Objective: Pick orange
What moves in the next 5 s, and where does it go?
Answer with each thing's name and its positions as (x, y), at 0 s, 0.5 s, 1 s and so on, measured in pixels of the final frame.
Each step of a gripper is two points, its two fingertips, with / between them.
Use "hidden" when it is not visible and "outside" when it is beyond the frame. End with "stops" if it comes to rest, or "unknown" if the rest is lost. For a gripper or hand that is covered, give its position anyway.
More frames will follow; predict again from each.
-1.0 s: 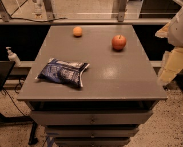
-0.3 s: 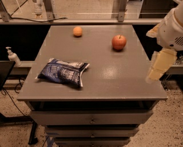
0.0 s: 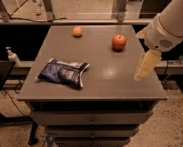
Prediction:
robot gripper: (137, 79)/(137, 36) (134, 76)/(135, 34) (127, 67)/(131, 28) (114, 57)/(121, 25) (100, 47)/(111, 22) (89, 39)/(102, 20) (81, 38)/(95, 20) (78, 39)/(92, 22) (77, 38)/(91, 22) (73, 37)/(88, 23) (70, 39)/(84, 25)

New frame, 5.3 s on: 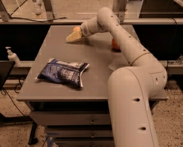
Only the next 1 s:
orange: (77, 32) (77, 30) (81, 25)
robot gripper: (67, 40)/(82, 26) (71, 36)/(79, 28) (77, 29)/(83, 23)

